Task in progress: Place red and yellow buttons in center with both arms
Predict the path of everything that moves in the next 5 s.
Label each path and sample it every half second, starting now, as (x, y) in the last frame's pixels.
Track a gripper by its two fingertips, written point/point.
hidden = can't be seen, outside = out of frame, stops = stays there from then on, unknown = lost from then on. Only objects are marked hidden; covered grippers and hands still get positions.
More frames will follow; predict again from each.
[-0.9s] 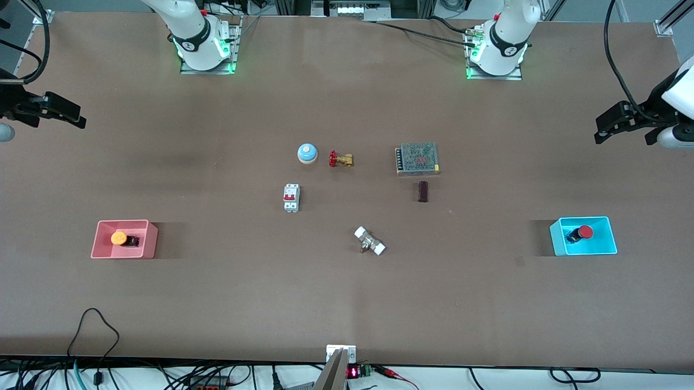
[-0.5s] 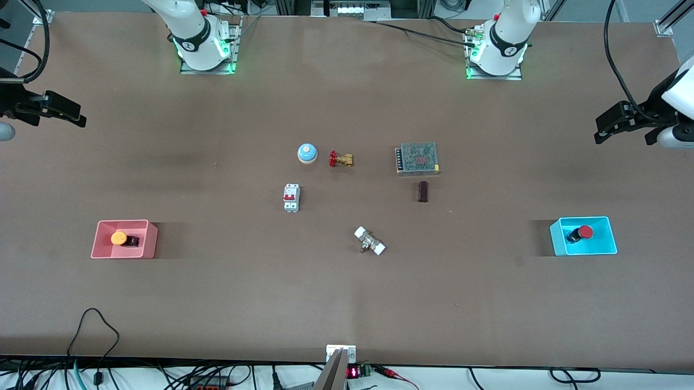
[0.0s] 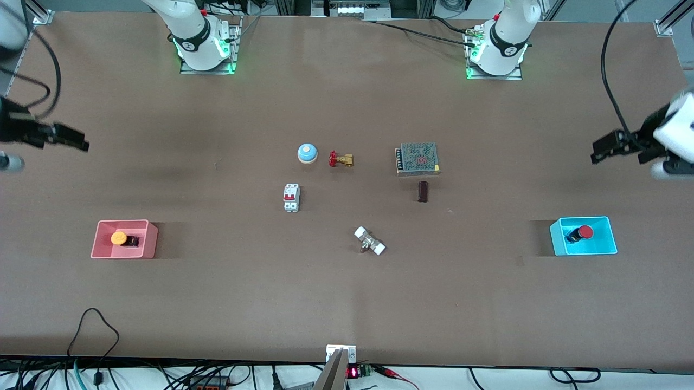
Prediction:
yellow push button: (125, 239) (125, 239) (125, 239) (125, 239) (125, 239) (125, 239) (122, 240) (115, 241) (125, 229) (184, 222) (236, 214)
red push button: (580, 234) (580, 234) (580, 234) (580, 234) (580, 234) (580, 234) (587, 234) (591, 234) (554, 232) (502, 227) (470, 225)
robot's left gripper: (594, 161)/(637, 162) (600, 201)/(639, 203) (592, 225)/(626, 226) (579, 230)/(612, 231) (570, 231)/(599, 233) (573, 231)/(590, 232) (581, 233)/(595, 233) (587, 229)/(602, 230) (551, 227)/(566, 227) (493, 223)/(507, 222) (464, 223)/(477, 222)
robot's right gripper: (45, 146)/(85, 149) (74, 199)/(110, 202) (96, 231)/(129, 232) (103, 236)/(135, 236) (102, 236)/(133, 236) (107, 238)/(133, 238) (118, 240)/(131, 240) (111, 241)/(125, 241) (117, 230)/(132, 230) (180, 223)/(194, 222) (230, 214)/(243, 214)

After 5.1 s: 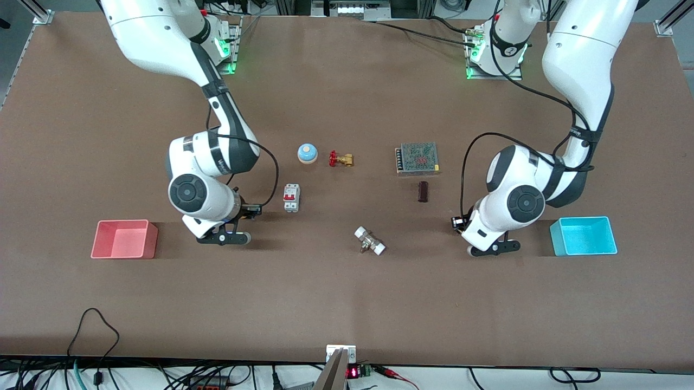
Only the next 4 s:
robot's left gripper: (459, 224)/(472, 222) (454, 228)/(476, 224) (480, 236)/(508, 230) (513, 229)/(547, 223) (551, 211)/(589, 207) (571, 194)/(613, 191) (586, 182)/(629, 179) (595, 175)/(640, 171) (594, 161)/(639, 158)
robot's right gripper: (238, 213)/(251, 213) (251, 208)/(263, 209) (250, 207)/(266, 209) (236, 211)/(266, 214) (197, 194)/(231, 199) (118, 190)/(155, 195) (48, 163)/(91, 165) (48, 147)/(91, 147) (43, 136)/(86, 136)

